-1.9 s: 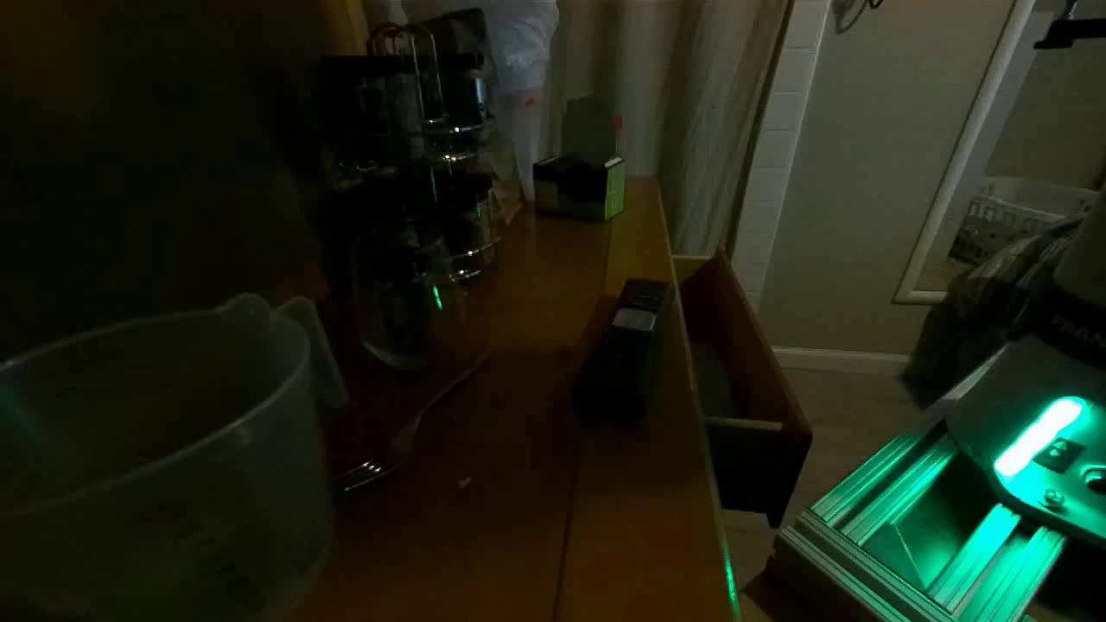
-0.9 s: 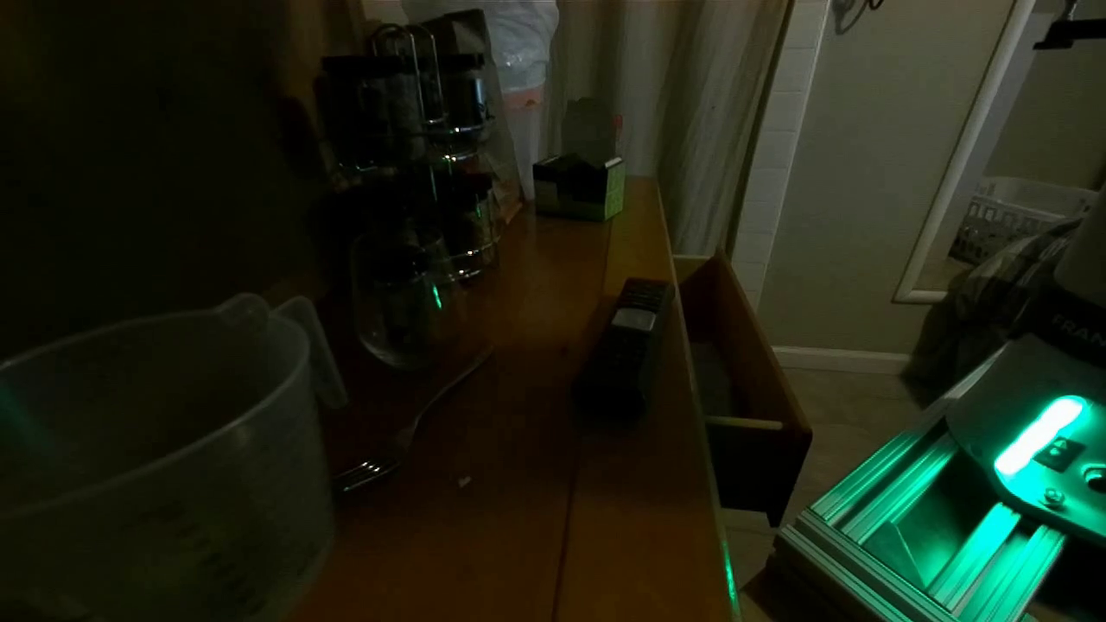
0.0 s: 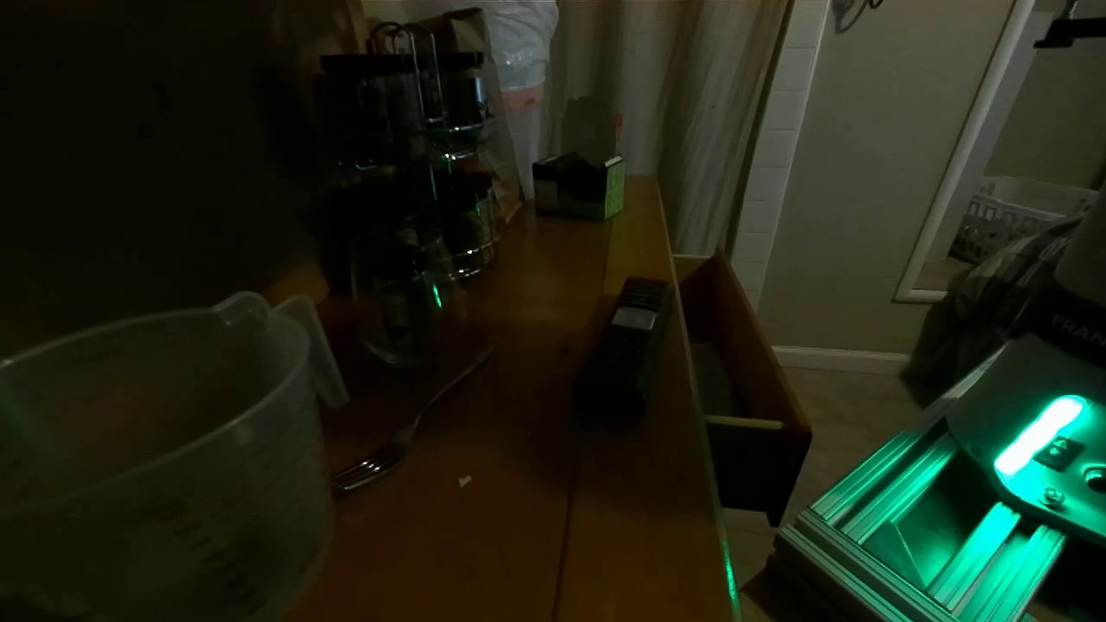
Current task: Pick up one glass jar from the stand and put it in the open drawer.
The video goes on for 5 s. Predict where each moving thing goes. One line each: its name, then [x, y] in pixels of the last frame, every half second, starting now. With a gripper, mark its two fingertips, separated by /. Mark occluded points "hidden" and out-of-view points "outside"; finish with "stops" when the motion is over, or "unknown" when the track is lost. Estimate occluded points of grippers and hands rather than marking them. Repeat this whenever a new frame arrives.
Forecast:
glass spice jar with black lid: [463, 100] [463, 100] [463, 100] [463, 99] [467, 76] [522, 48] [636, 103] [694, 173] [733, 209] [754, 251] [754, 255]
gripper: outside [465, 14]/[451, 13] [486, 39]/[469, 50] [479, 62]/[465, 73] [473, 72]/[464, 80] [517, 2]/[504, 4] [674, 98]/[657, 101] [694, 142]/[675, 144] [752, 190]/[729, 192] [777, 245]/[747, 246] [781, 252]/[753, 253]

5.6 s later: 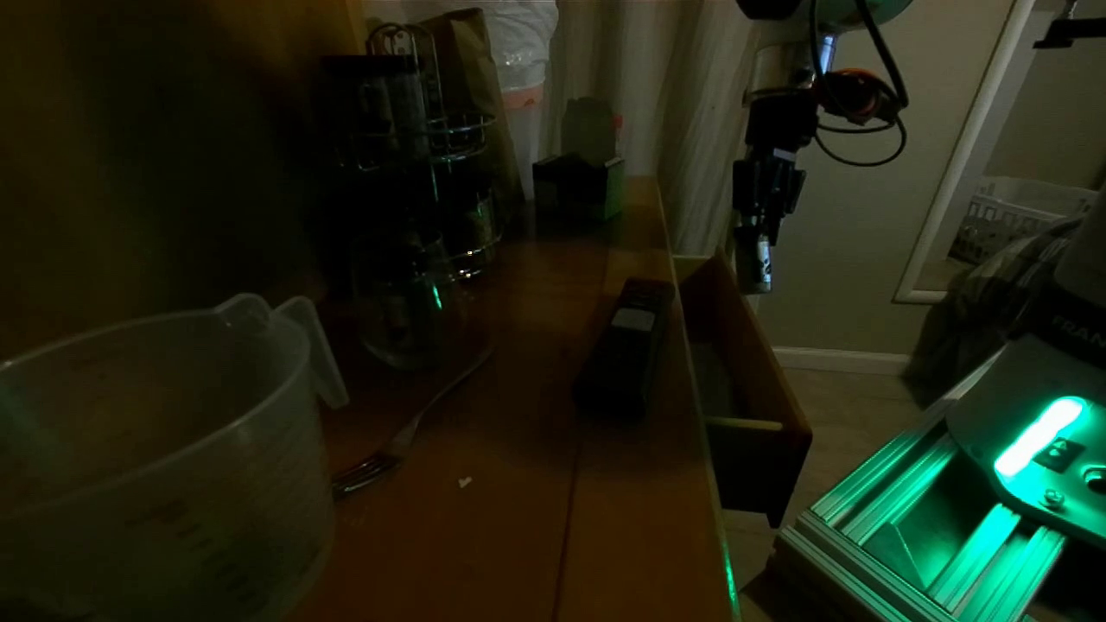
glass spice jar with black lid: [754, 259] [721, 244] [688, 228] [701, 264] [717, 289] [696, 270] [695, 270] [699, 275] [698, 292] [696, 309] [690, 318]
gripper: [767, 244]/[751, 245] [751, 236]/[737, 236] [698, 218]/[688, 218] [711, 254]/[703, 256] [728, 275]/[719, 277] [702, 257]/[693, 262] [703, 249]/[693, 257] [710, 258]/[699, 265] [708, 279]/[697, 284] [703, 294]/[693, 300] [699, 310]/[689, 315]

